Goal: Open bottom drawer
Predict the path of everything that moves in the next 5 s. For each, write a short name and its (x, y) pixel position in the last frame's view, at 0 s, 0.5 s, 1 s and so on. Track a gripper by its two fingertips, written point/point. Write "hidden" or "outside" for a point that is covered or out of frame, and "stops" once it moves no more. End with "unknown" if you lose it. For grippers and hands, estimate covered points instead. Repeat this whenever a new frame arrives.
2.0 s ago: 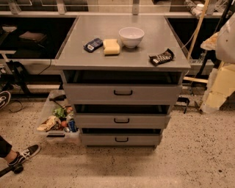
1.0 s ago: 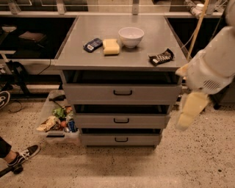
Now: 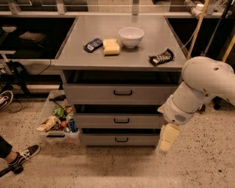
robot gripper with yellow fingers: (161, 152)/(158, 110) (145, 156)/(145, 116) (133, 155)/(136, 118) (129, 152)/(133, 118) (131, 154)/(138, 122) (139, 162)/(145, 131) (136, 162)/(143, 131) (129, 159)/(138, 131) (127, 157)/(138, 132) (128, 154)/(139, 130) (127, 154)/(139, 130)

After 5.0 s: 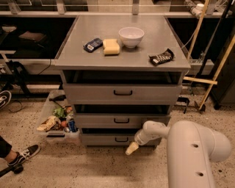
robot gripper with yellow fingers: (127, 154)/(139, 130) (127, 159)/(135, 134) (128, 160)/(137, 134) (133, 159)/(143, 133) (136, 158)/(146, 133) (135, 157)/(145, 132) (134, 156)/(145, 131) (131, 152)/(140, 129) (130, 152)/(139, 129) (130, 149)/(138, 129) (130, 143)/(134, 131)

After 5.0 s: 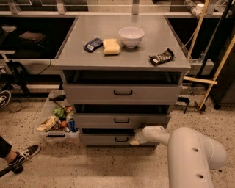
robot gripper with yellow fingers: (130, 143)/(134, 131) (131, 140)/(134, 133) (132, 138)/(133, 134) (132, 138)/(133, 134) (130, 143)/(134, 132) (130, 150)/(138, 129) (130, 152)/(138, 129) (130, 151)/(138, 130) (131, 147)/(138, 130) (133, 142)/(138, 131) (133, 143)/(138, 134)

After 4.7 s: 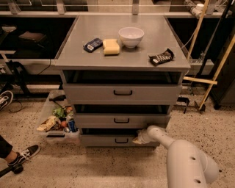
gray drawer with black handle: (121, 135) (121, 137) (121, 138) (121, 139) (121, 139) (121, 141) (121, 142) (121, 145) (121, 146) (121, 147) (121, 149)
robot gripper with yellow fingers: (133, 141)/(137, 132) (133, 144)/(138, 135) (133, 146)/(137, 136) (133, 146)/(137, 137) (133, 147)/(137, 138) (134, 150)/(137, 141) (134, 153)/(137, 144) (134, 158)/(137, 149) (134, 159)/(137, 150) (135, 161)/(137, 152) (135, 165)/(137, 155)

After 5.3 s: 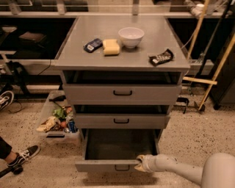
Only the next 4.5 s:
robot gripper with yellow fingers: (135, 167)/(137, 158) (135, 168)/(137, 159) (135, 170)/(137, 160) (135, 172)/(137, 162) (136, 174)/(138, 164) (135, 176)/(138, 166) (136, 176)/(138, 166) (136, 176)/(138, 166) (135, 182)/(140, 161) (134, 187)/(142, 157)

